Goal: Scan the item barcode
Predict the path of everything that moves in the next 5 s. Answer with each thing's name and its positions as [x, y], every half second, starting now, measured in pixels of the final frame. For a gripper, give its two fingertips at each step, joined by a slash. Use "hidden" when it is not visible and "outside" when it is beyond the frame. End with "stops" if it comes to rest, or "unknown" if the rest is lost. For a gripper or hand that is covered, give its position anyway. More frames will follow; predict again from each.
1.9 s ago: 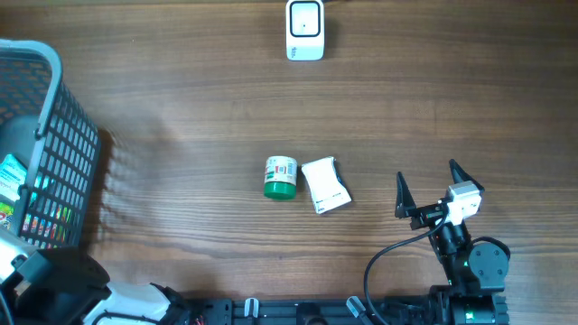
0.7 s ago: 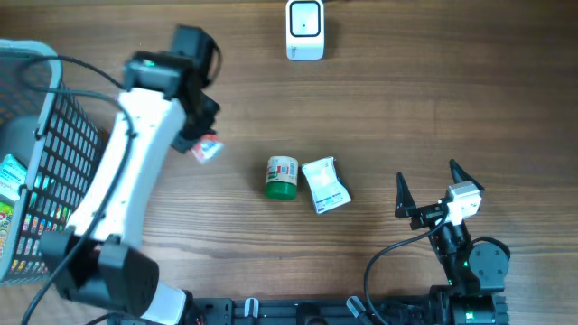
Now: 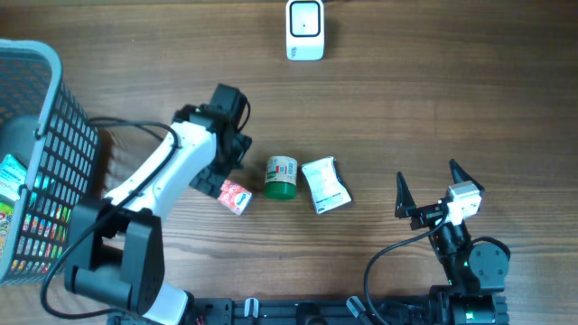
teal wipes packet: [13, 179] hidden [13, 179] [13, 179] [13, 179] [14, 179] [17, 180] [17, 182] [16, 183] [16, 183] [5, 158]
robot's left gripper: [214, 191]/[236, 154] [69, 119]/[89, 60] outside outside outside outside/[12, 161] [14, 200]/[33, 165] outside outside [29, 206]/[44, 165] [41, 195]/[45, 184]

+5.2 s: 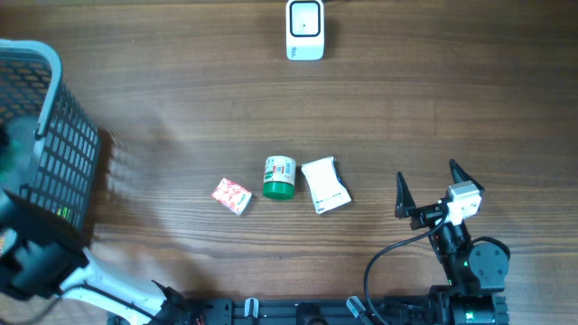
small pink tissue pack: [231, 196] [231, 196] [226, 199] [218, 204] stops
teal wipes packet: [5, 158] [147, 119] [224, 130] [243, 185] stops
robot's left gripper: outside [119, 92]/[130, 78] [227, 140]/[238, 129] [234, 151]/[242, 141] [194, 116]/[194, 116] [194, 109]/[194, 109] [95, 79]/[95, 79] outside outside [12, 263]/[26, 224] [14, 265]/[22, 223]

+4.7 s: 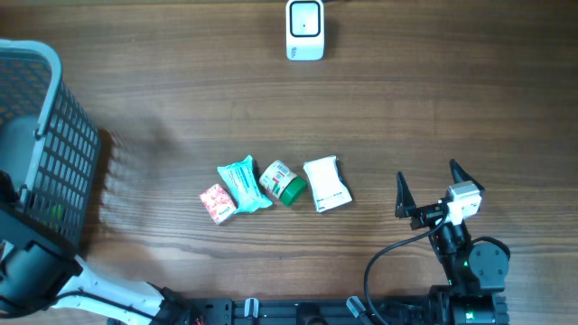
green Haribo candy bag: [29, 230] [27, 229] [14, 193] [1, 147] [92, 106] [206, 67] [268, 85] [317, 116] [366, 148] stops
robot's left gripper: [11, 265]/[22, 225] [16, 261]/[25, 219] [40, 208]/[40, 207] outside [14, 69]/[14, 69] [201, 60]/[201, 60] [329, 106]/[329, 106] [349, 138]/[374, 138] outside outside outside/[44, 90]
robot's right gripper: [400, 173]/[449, 160] [400, 173]/[449, 160] [400, 173]/[449, 160] [400, 173]/[449, 160] [400, 173]/[449, 160] [400, 173]/[449, 160] [400, 173]/[449, 160] [400, 173]/[449, 160] [400, 173]/[449, 160] [395, 170]/[417, 173] [396, 115]/[437, 127]

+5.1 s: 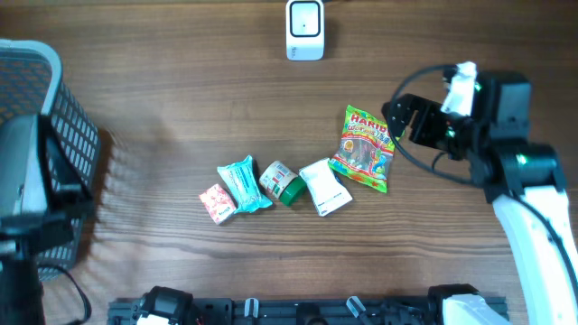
green Haribo candy bag: [366, 148] [366, 148] [375, 150] [374, 152] [365, 151] [358, 143] [307, 110] [306, 109] [350, 45] [345, 13] [333, 4]
robot's left gripper: outside/[38, 115] outside outside outside outside outside outside/[36, 256] [15, 273]/[91, 246] [24, 271]/[98, 246] [44, 296]/[115, 274] [46, 301]/[116, 279]
robot's right gripper: [382, 107]/[421, 118] [345, 147]/[382, 165] [378, 156]/[378, 156] [363, 152]/[388, 162] [362, 147]/[390, 159] [352, 146]/[353, 146] [303, 118]/[304, 117] [303, 118]/[303, 119] [345, 45]/[346, 45] [335, 6]/[336, 6] outside

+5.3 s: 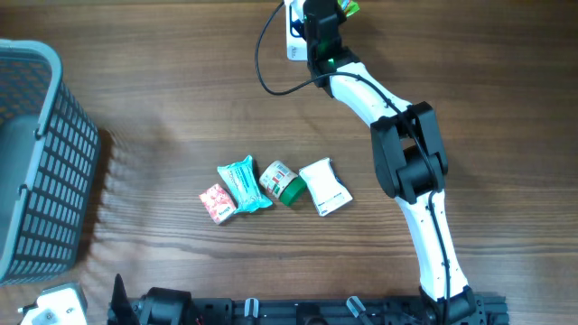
jar with green lid: [283, 183] [283, 183] [283, 183] [283, 183] [283, 183] [283, 183] [283, 183] [282, 183] [279, 180] [273, 172] [267, 169]
green Haribo candy bag: [331, 4] [303, 4] [367, 22] [505, 90] [548, 130] [551, 136] stops
robot's right gripper: outside outside outside [521, 67]/[523, 68] [547, 93]/outside [373, 85]/[416, 92] [313, 179]/[351, 164] [306, 200]/[338, 177] [304, 197]/[334, 167] [299, 193]/[330, 168] [306, 190]/[329, 177]

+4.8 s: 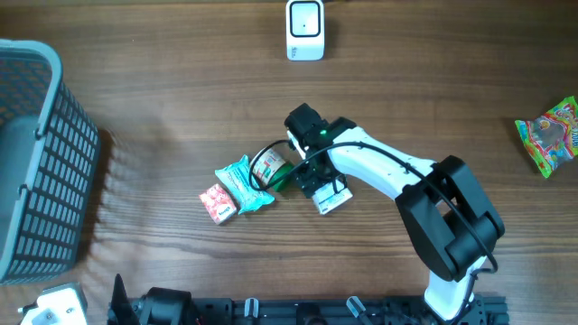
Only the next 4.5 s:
jar with green lid: [273, 170] [259, 169] [259, 167] [263, 166] [264, 166] [265, 166] [270, 163] [271, 163] [266, 166] [266, 165]
white pouch: [325, 186] [303, 190] [285, 195] [298, 116] [312, 47] [316, 9] [305, 5] [345, 11] [443, 17] [488, 41]
robot's right gripper: [306, 187]/[331, 170] [283, 187]/[304, 178] [265, 193]/[284, 185] [283, 141]/[302, 125] [307, 27]/[322, 7] [301, 13]/outside [286, 5]/outside [281, 10]/outside outside [502, 69]/[531, 65]

